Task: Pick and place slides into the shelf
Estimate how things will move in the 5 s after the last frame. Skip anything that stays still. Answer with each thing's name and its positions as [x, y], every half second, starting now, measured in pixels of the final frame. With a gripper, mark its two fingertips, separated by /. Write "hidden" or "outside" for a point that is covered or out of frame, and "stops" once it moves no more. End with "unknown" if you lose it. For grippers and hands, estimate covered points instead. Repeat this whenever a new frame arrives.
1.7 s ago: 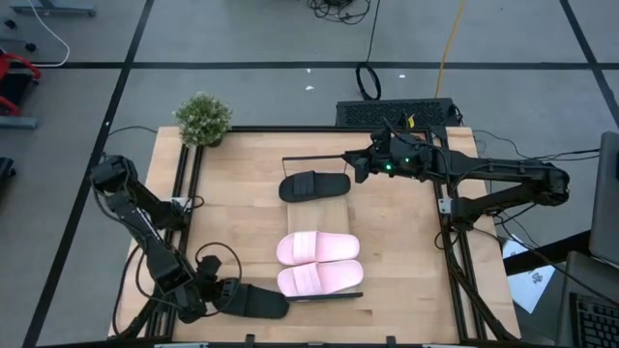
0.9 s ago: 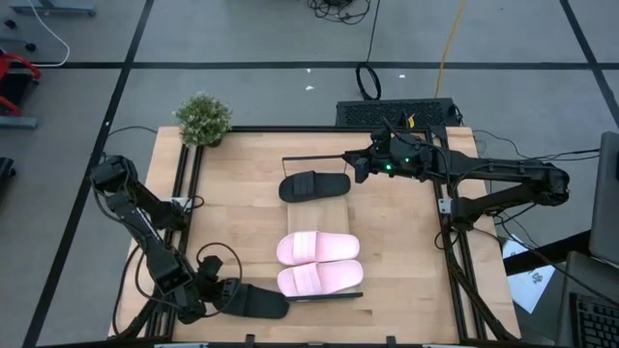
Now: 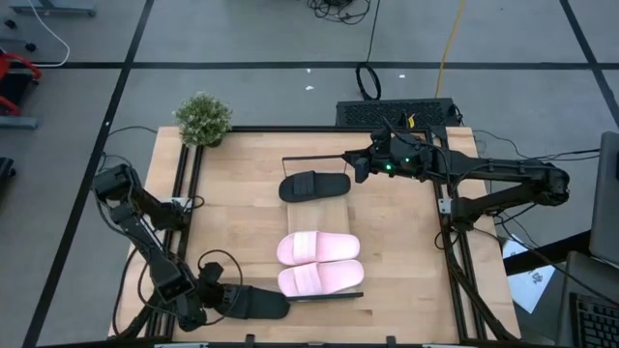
black slide sandal: [251, 302] [248, 302] [236, 290] [220, 253] [233, 214] [271, 199] [309, 198] [324, 210] [317, 213] stops
robot's left gripper: [233, 302]/[234, 302] [231, 302]/[231, 302] [223, 290]/[223, 290] [207, 252]/[207, 252] [222, 209]/[222, 209] [254, 193]/[254, 193] [296, 196]/[296, 196] [318, 204]/[318, 204] [313, 208]/[313, 208] [305, 206]/[305, 206] [311, 208]/[311, 208]
robot's right gripper: [342, 155]/[345, 153] [342, 155]/[345, 153] [342, 155]/[345, 153] [342, 158]/[345, 156] [341, 157]/[344, 155] [340, 145]/[343, 143] [354, 123]/[356, 121] [385, 113]/[386, 111] stops

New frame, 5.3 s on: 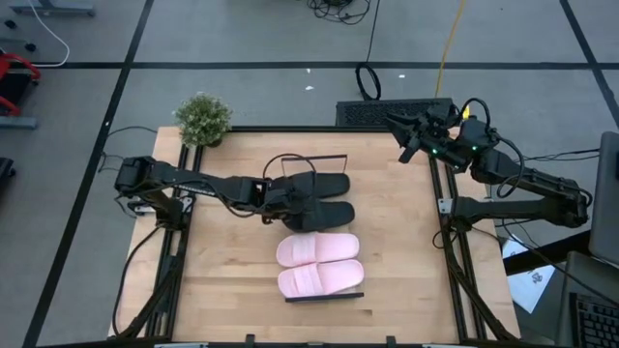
robot's left gripper: [305, 213]/[305, 213] [298, 210]/[298, 210] [300, 209]/[300, 209] [299, 211]/[300, 211] [296, 211]/[298, 211] [294, 210]/[299, 209] [290, 201]/[300, 201] [262, 162]/[270, 165] [229, 173]/[235, 180] [227, 198]/[229, 206] [231, 214]/[230, 223]
robot's right gripper: [386, 118]/[388, 115] [386, 117]/[388, 114] [387, 116]/[389, 113] [387, 116]/[389, 113] [387, 116]/[389, 113] [387, 116]/[389, 113] [387, 116]/[389, 113] [403, 113]/[406, 109] [413, 127]/[415, 122] [401, 159]/[400, 154] [383, 180]/[382, 175]

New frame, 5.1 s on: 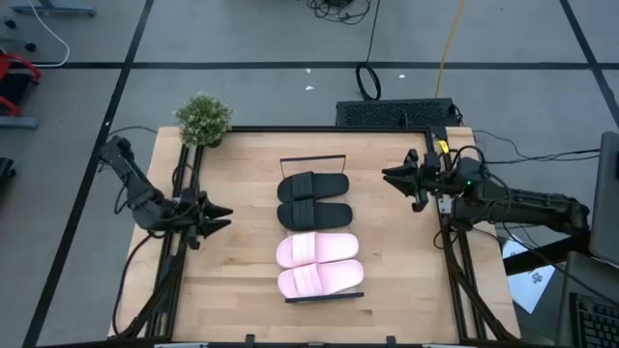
robot's left gripper: [233, 213]/[231, 223] [239, 203]/[240, 212] [242, 201]/[243, 210] [243, 198]/[244, 207] [240, 196]/[240, 206] [242, 196]/[243, 205] [240, 192]/[241, 201] [237, 190]/[239, 199] [237, 190]/[239, 200] [241, 201]/[241, 212] [242, 203]/[242, 213]
robot's right gripper: [384, 176]/[383, 171] [388, 164]/[387, 159] [386, 170]/[385, 166] [396, 166]/[395, 161] [410, 176]/[408, 171] [397, 189]/[396, 184] [402, 188]/[401, 182] [402, 186]/[401, 181] [395, 190]/[395, 185] [394, 196]/[393, 191] [391, 190]/[391, 185]

